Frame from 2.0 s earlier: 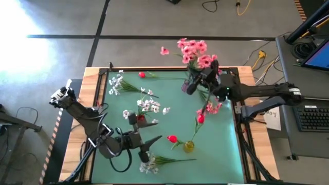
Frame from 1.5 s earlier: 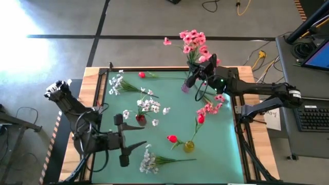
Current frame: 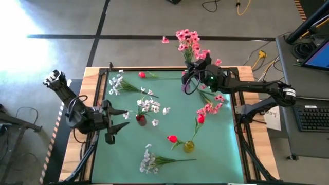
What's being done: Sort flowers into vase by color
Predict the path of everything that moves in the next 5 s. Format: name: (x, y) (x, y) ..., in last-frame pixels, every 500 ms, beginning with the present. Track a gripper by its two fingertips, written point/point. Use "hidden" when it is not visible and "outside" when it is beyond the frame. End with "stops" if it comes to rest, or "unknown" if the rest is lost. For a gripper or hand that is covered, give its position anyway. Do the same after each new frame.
pink flower bunch: (200, 63) (200, 64) (200, 65) (200, 65) (199, 63) (199, 61) (198, 60) (197, 59) (197, 59) stops
purple glass vase: (186, 86) (184, 86) (182, 86) (181, 85) (181, 83) (181, 81) stops
robot's right gripper: (185, 61)/(185, 61) (182, 64)/(182, 64) (183, 63)/(183, 63) (185, 62)/(185, 62) (184, 61)/(184, 61) (184, 58)/(184, 58) (184, 56)/(184, 56) (182, 56)/(182, 56) (182, 56)/(182, 56) (182, 55)/(182, 55) (179, 57)/(179, 57)

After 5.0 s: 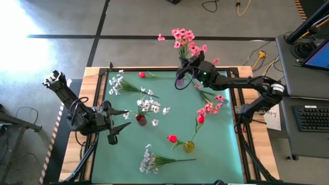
pink flower bunch: (182, 45) (182, 48) (185, 50) (182, 43) (181, 35) (182, 25) (186, 25) (186, 38) (181, 52) (181, 55) (182, 58)
pink flower bunch: (195, 57) (195, 57) (192, 57) (190, 56) (187, 55) stops
purple glass vase: (180, 80) (178, 77) (174, 75) (172, 74) stops
robot's left gripper: (129, 113)/(131, 123) (129, 113)/(131, 123) (129, 113)/(131, 123) (129, 113)/(131, 123) (129, 113)/(131, 123) (129, 112)/(131, 122) (139, 111)/(140, 121) (145, 100)/(147, 110) (149, 84)/(153, 97) (156, 81)/(159, 90) (157, 84)/(157, 84)
robot's right gripper: (179, 57)/(179, 57) (178, 59)/(178, 59) (179, 57)/(179, 57) (176, 52)/(176, 52) (175, 46)/(175, 46) (173, 39)/(173, 39) (172, 43)/(172, 43) (170, 56)/(170, 56) (163, 71)/(163, 71) (159, 73)/(159, 73) (159, 73)/(159, 73)

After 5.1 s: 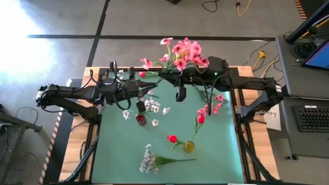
pink flower bunch: (182, 59) (187, 59) (189, 59) (188, 57) (171, 42) (163, 39) (162, 41) (161, 43) stops
robot's left gripper: (157, 84)/(157, 84) (157, 84)/(157, 84) (155, 81)/(155, 81) (153, 79)/(154, 81) (140, 74)/(144, 83) (130, 73)/(134, 82) (129, 75)/(132, 83) stops
robot's right gripper: (159, 74)/(159, 73) (161, 73)/(162, 70) (162, 77)/(163, 70) (163, 70)/(163, 70) (163, 49)/(163, 49) (163, 51)/(163, 51) (163, 57)/(163, 57) stops

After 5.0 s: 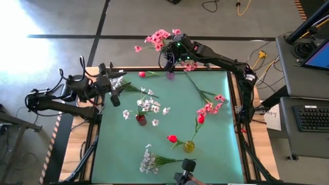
pink flower bunch: (160, 44) (159, 49) (157, 53) (157, 57) stops
robot's left gripper: (127, 74)/(131, 82) (127, 74)/(131, 82) (127, 74)/(131, 83) (127, 74)/(131, 83) (127, 74)/(131, 83) (128, 75)/(131, 83) (134, 75)/(138, 83) (131, 78)/(134, 86) (124, 77)/(128, 85) (130, 104)/(132, 111) (127, 145)/(126, 154)
robot's right gripper: (164, 56)/(164, 56) (164, 57)/(164, 56) (164, 58)/(164, 56) (164, 58)/(166, 54) (163, 54)/(166, 49) (165, 47)/(169, 41) (169, 46)/(173, 39) (174, 61)/(177, 53) (174, 80)/(174, 71) (180, 118)/(178, 107) (201, 152)/(196, 140)

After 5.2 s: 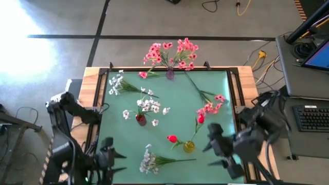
red tulip: (177, 142) (177, 142) (177, 142) (177, 142) (175, 133) stops
robot's left gripper: (127, 159)/(127, 168) (135, 175)/(135, 183) (137, 177)/outside (137, 175)/(137, 184) (138, 173)/(138, 181) (138, 171)/(138, 180) stops
robot's right gripper: (209, 166)/(204, 154) (205, 183)/(203, 172) (187, 180)/(187, 170) (177, 167)/(177, 160) (175, 165)/(176, 158) (176, 166)/(176, 158) (176, 169)/(177, 162) (186, 174)/(187, 166) (183, 172)/(185, 165) (179, 178)/(180, 170) (191, 172)/(191, 164)

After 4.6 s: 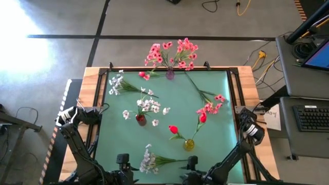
white flower bunch: (158, 161) (158, 161) (158, 161) (158, 161) (158, 165) (157, 167) (155, 161) (154, 161) (153, 175) (150, 174) (148, 174)
robot's left gripper: (139, 171)/(139, 179) (139, 170)/(139, 178) (139, 170)/(139, 178) (139, 169)/(140, 178) (140, 169)/(140, 177) (142, 168)/(142, 176) (142, 175)/outside (138, 178)/outside (148, 180)/outside (168, 173)/(168, 184) (171, 172)/(171, 182)
robot's right gripper: (181, 177)/(181, 169) (189, 170)/(190, 162) (186, 166)/(187, 158) (182, 165)/(182, 160) (182, 165)/(182, 164) (181, 172)/(181, 171) (182, 168)/(182, 167) (182, 170)/(182, 170) (181, 178)/(181, 178) (179, 181)/(178, 181) (175, 175)/(175, 175)

